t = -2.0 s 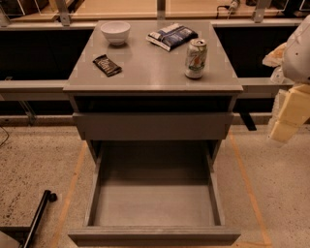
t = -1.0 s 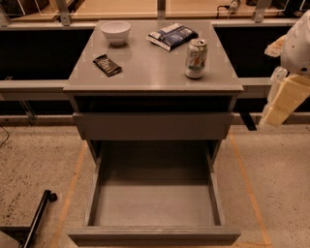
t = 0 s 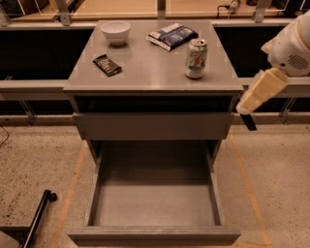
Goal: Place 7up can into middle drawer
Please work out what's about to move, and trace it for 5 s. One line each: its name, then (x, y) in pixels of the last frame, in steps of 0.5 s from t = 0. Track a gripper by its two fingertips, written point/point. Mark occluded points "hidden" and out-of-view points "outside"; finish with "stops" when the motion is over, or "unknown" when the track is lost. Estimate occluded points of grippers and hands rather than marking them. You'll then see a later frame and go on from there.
silver 7up can: (196, 59) (196, 59) (196, 59) (196, 59) (196, 59) (196, 59) (196, 59) (196, 59) (201, 63) (211, 69) (224, 76)
robot gripper with cream fingers: (242, 111)/(239, 107) (227, 96)/(228, 92) (220, 89)/(221, 85) (212, 85)/(214, 79) (195, 77)/(199, 68) (182, 70)/(189, 58) (174, 65)/(188, 51) (181, 63)/(192, 50) (193, 67)/(199, 55) (204, 74)/(209, 62) (217, 82)/(221, 69)

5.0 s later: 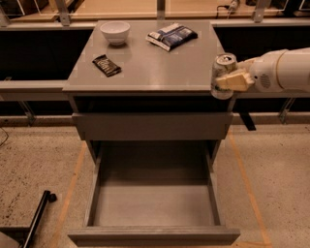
silver 7up can: (224, 76) (233, 97) (232, 115) (226, 126) (213, 140) (201, 159) (193, 173) (188, 178) (181, 186) (178, 190) (176, 188)
robot gripper with cream fingers: (217, 82)/(221, 69) (226, 104)/(230, 89) (227, 121)/(231, 106) (221, 131)/(226, 117) (209, 145)/(213, 132) (197, 164)/(202, 151) (190, 179)/(194, 168) (184, 184)/(189, 171) (178, 192)/(182, 179) (175, 196)/(179, 183) (173, 194)/(177, 181)

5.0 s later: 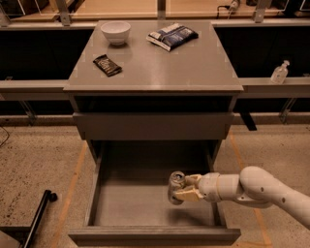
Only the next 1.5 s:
silver 7up can: (176, 188) (174, 190) (171, 192) (171, 193)
robot gripper with cream fingers: (173, 194)/(177, 181) (172, 196)/(175, 183) (169, 199)/(172, 185) (169, 199)/(172, 185)

